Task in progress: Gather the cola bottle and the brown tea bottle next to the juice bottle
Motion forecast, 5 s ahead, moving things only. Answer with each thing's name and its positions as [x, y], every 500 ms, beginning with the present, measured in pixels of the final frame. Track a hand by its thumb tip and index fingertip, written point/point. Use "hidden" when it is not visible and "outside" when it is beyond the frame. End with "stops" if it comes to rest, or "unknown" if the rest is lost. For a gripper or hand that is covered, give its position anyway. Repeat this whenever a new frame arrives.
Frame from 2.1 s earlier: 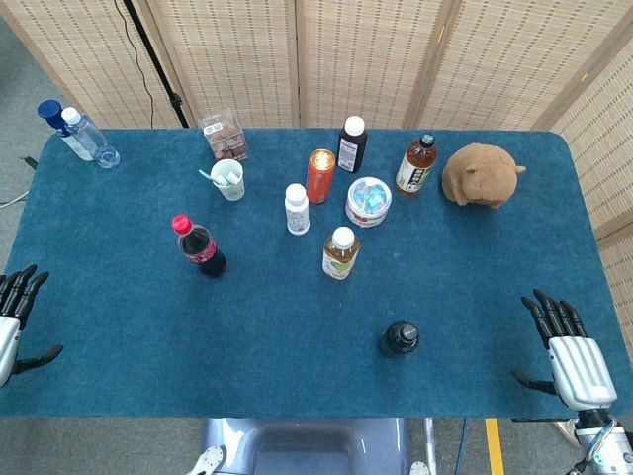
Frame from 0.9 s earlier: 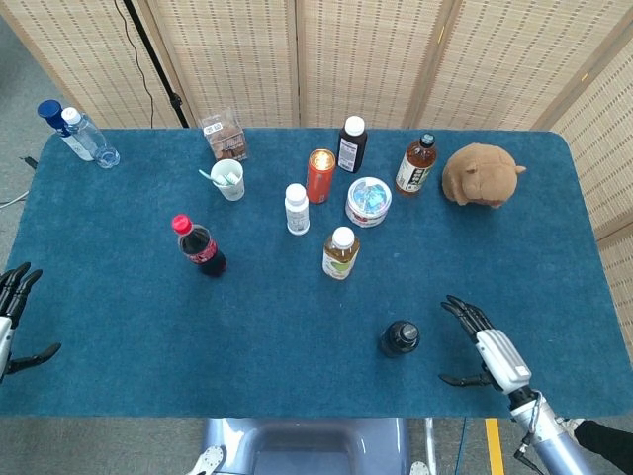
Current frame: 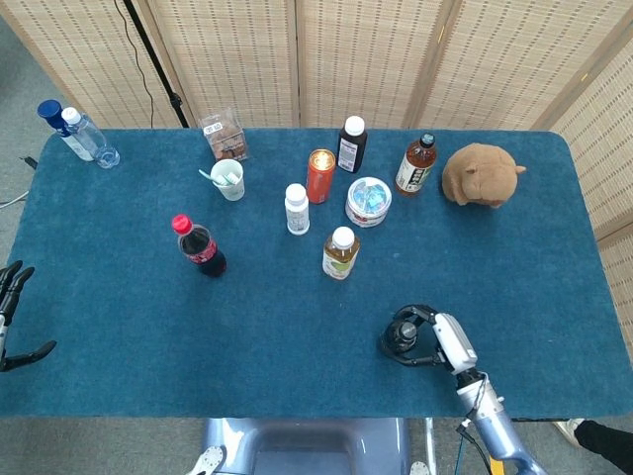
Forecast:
dark brown tea bottle: [399, 337] [399, 332] [408, 283] [404, 259] [388, 255] [381, 257] [378, 258] stops
left robot hand: [55, 342]/[34, 267] [56, 342]/[35, 268] [55, 342]/[31, 267] [52, 339]/[29, 265] [52, 338]/[28, 264] [51, 337]/[27, 263] [51, 337]/[27, 264] [51, 338]/[26, 264] [51, 337]/[27, 262] [51, 327]/[23, 250] [91, 303]/[68, 227]
right robot hand: [392, 356]/[394, 317] [388, 348]/[395, 313] [398, 300]/[405, 267] [394, 277]/[401, 244] [380, 272]/[387, 237] [373, 274]/[380, 238] [370, 275]/[380, 234] [371, 277]/[385, 218] [379, 284]/[396, 217] [412, 301]/[425, 226] [483, 348]/[497, 272]

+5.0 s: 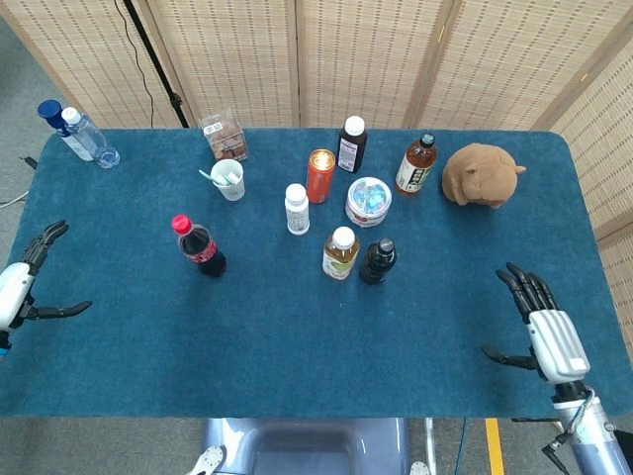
cola bottle with red cap: [201, 247] [201, 247] [201, 247] [202, 248] [216, 244] [247, 234] [283, 231] [299, 235] [307, 236] stops
left robot hand: [91, 303]/[68, 227] [159, 288]/[147, 214] [198, 283]/[187, 213] [212, 272]/[198, 218] [229, 261]/[213, 225] [261, 252]/[248, 213] [295, 249]/[280, 209] [311, 253]/[296, 213] [316, 254]/[304, 212] [315, 255]/[307, 196] [300, 254]/[293, 189]
right robot hand: [483, 348]/[497, 272] [499, 354]/[520, 279] [504, 354]/[527, 277] [502, 354]/[525, 277] [503, 352]/[526, 275] [504, 346]/[530, 271] [516, 338]/[546, 264] [522, 337]/[552, 263] stops

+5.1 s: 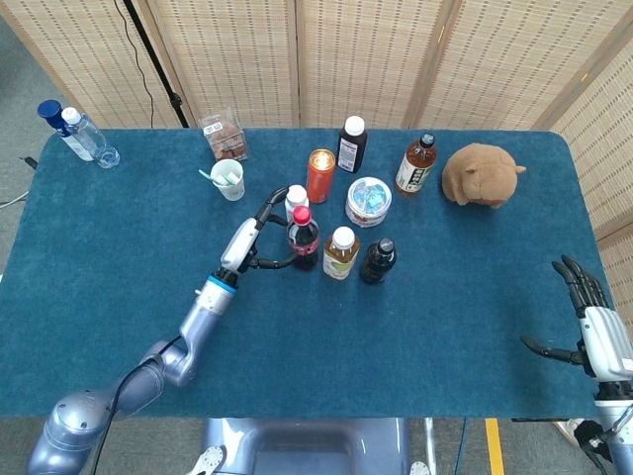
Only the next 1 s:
left robot hand: [297, 254]/[290, 188] [260, 260]/[248, 187] [136, 302]/[126, 234]
right robot hand: [521, 337]/[552, 262] [519, 343]/[548, 266] [534, 343]/[559, 269]

